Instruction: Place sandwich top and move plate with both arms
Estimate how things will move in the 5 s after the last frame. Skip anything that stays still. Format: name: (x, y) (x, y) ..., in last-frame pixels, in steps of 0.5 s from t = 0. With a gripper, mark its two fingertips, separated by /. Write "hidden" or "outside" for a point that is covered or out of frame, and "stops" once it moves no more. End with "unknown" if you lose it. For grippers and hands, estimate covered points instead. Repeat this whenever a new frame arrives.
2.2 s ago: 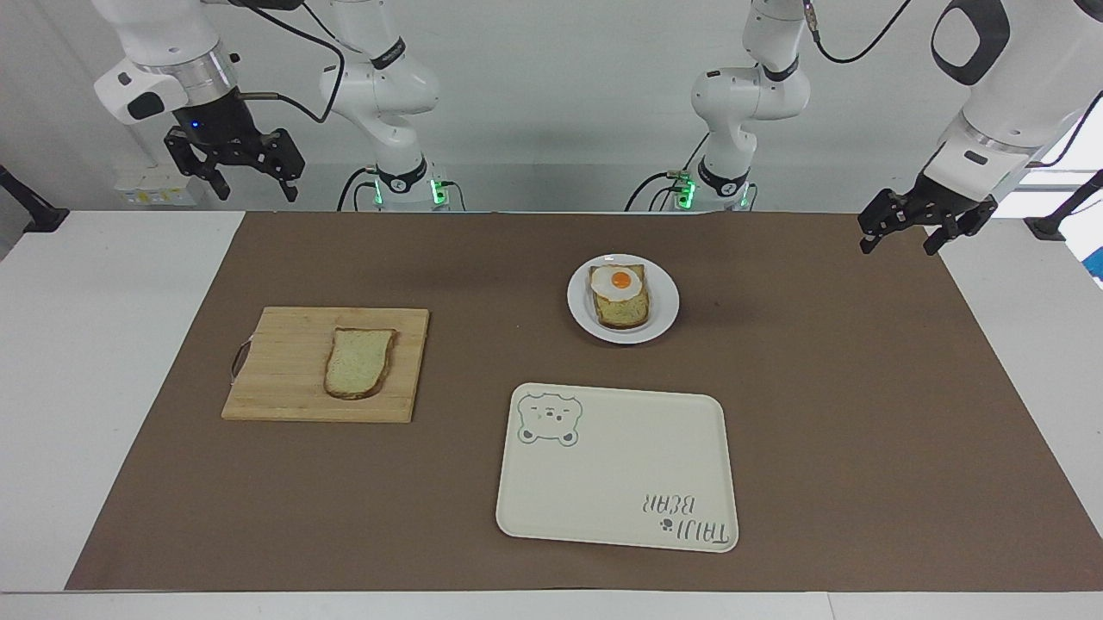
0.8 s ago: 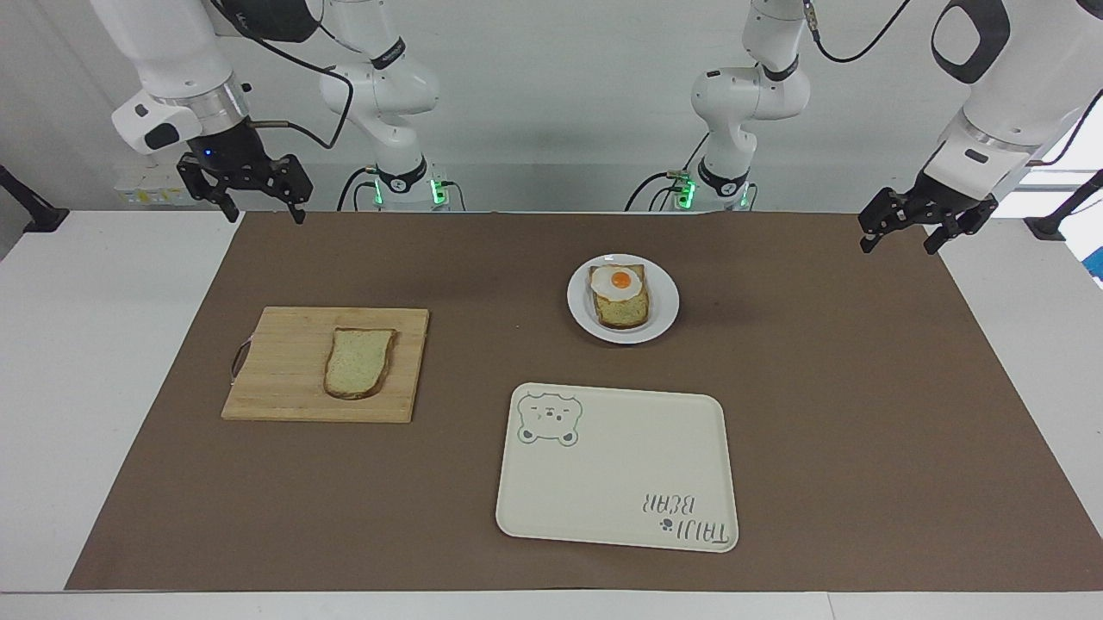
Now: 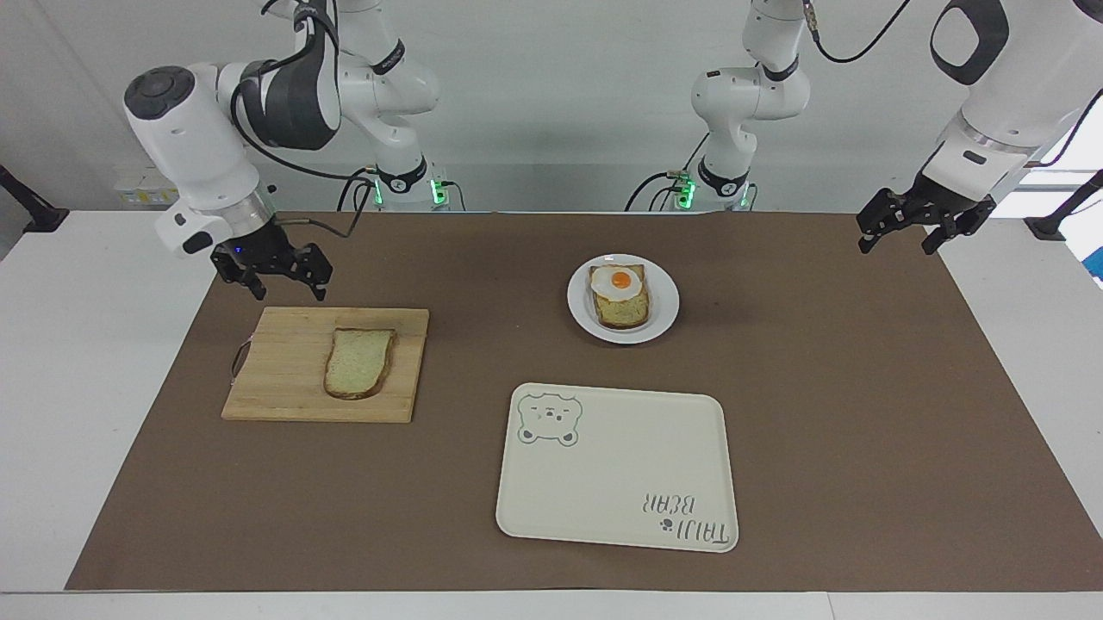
plain bread slice: (358, 362) (358, 362) (358, 362) (358, 362) (358, 362) (358, 364) (357, 349) (404, 319) (514, 298) (583, 289) (626, 286)
robot's left gripper: (868, 247)/(927, 247) (855, 251)/(911, 252) (838, 259)/(892, 262) (822, 263)/(873, 267) (802, 263)/(849, 274) (797, 265)/(842, 276) (790, 264)/(834, 276) (790, 260)/(832, 275) (771, 253)/(811, 271) (724, 257)/(759, 279) (699, 267)/(729, 290)
robot's right gripper: (263, 296)/(320, 297) (281, 355)/(332, 354) (299, 357)/(343, 355) (312, 357)/(349, 354) (330, 357)/(340, 356) (333, 358)/(334, 358) (328, 343)/(329, 343) (370, 306)/(371, 305) (485, 289)/(487, 289) (576, 278)/(578, 277) (606, 278)/(607, 278)

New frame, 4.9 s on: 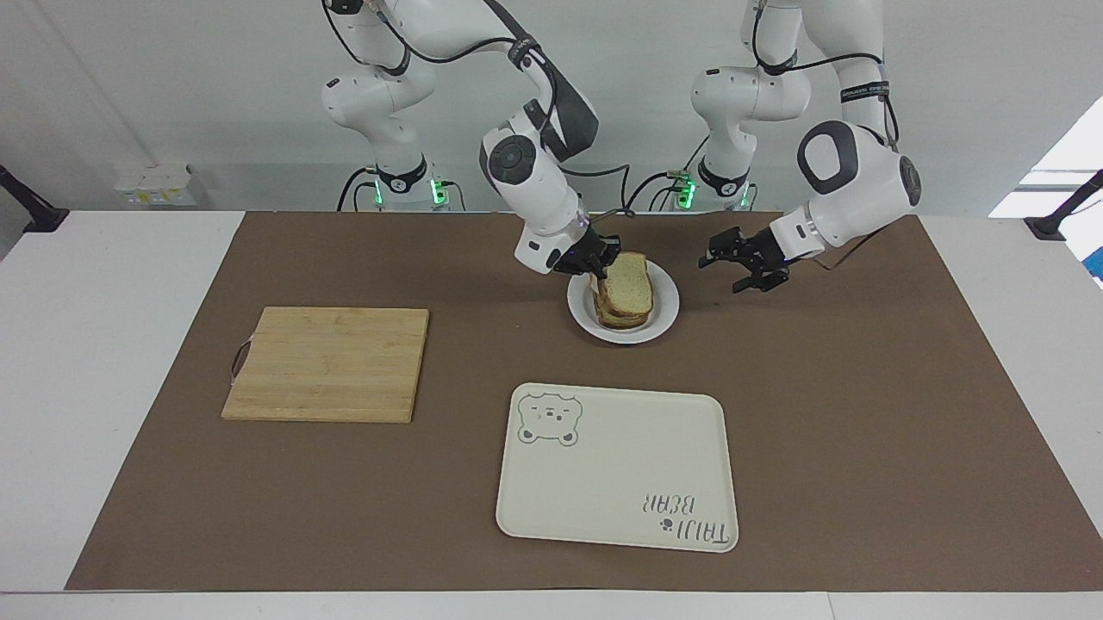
plain bread slice: (626, 284) (626, 293) (620, 293) (620, 292) (619, 290) (614, 286) (625, 297) (632, 335) (631, 386) (624, 426) (617, 437)
white round plate: (622, 298) (622, 298) (622, 298) (622, 298) (621, 297) (618, 291) (627, 303) (634, 342) (635, 393) (630, 433) (624, 442)
toast with fried egg: (619, 296) (619, 296) (619, 296) (619, 296) (618, 295) (614, 289) (624, 301) (630, 341) (630, 391) (624, 431) (617, 441)
robot's left gripper: (702, 266)/(733, 289) (691, 267)/(722, 290) (664, 279)/(690, 298) (658, 289)/(674, 302) (657, 296)/(660, 298) (654, 290)/(656, 291) (666, 293)/(668, 295) (679, 335)/(680, 337) (682, 388)/(683, 390) (673, 419)/(675, 420) (669, 428)/(671, 429)
robot's right gripper: (602, 276)/(603, 276) (597, 287)/(604, 285) (525, 323)/(567, 315) (415, 321)/(467, 320) (315, 284)/(369, 288) (252, 221)/(311, 227) (224, 183)/(288, 188) (239, 190)/(301, 194) stops

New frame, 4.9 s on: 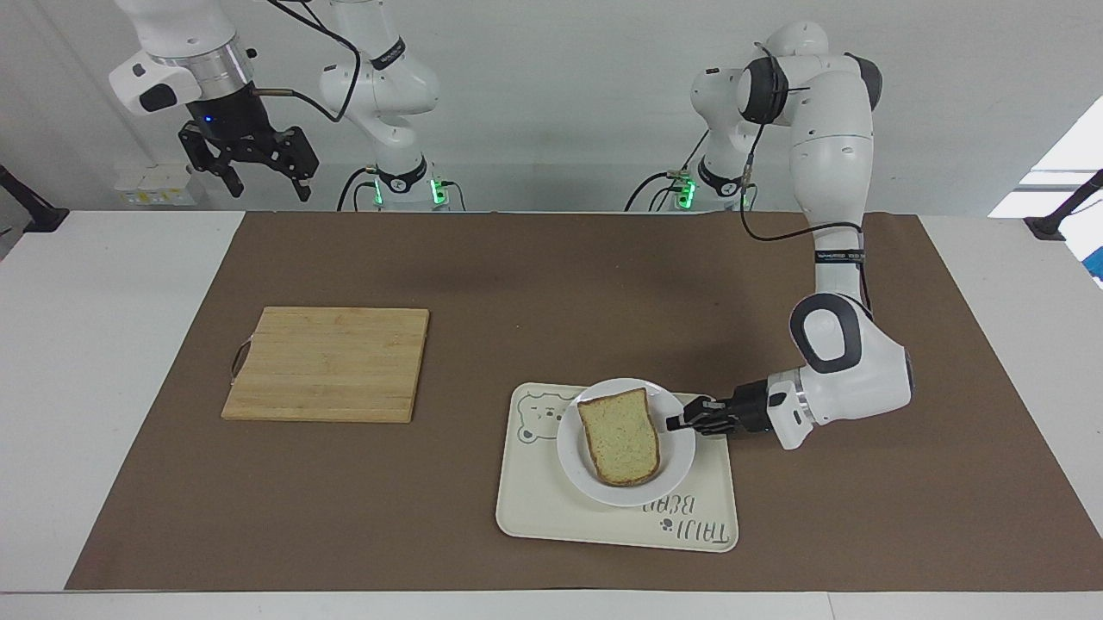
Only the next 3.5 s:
robot's left gripper: (671, 426)/(673, 427) (657, 430)/(670, 435) (683, 430)/(716, 441) (728, 403)/(770, 409) (801, 338)/(858, 340) (845, 260)/(904, 261) (853, 218)/(915, 220) (864, 220)/(926, 220)

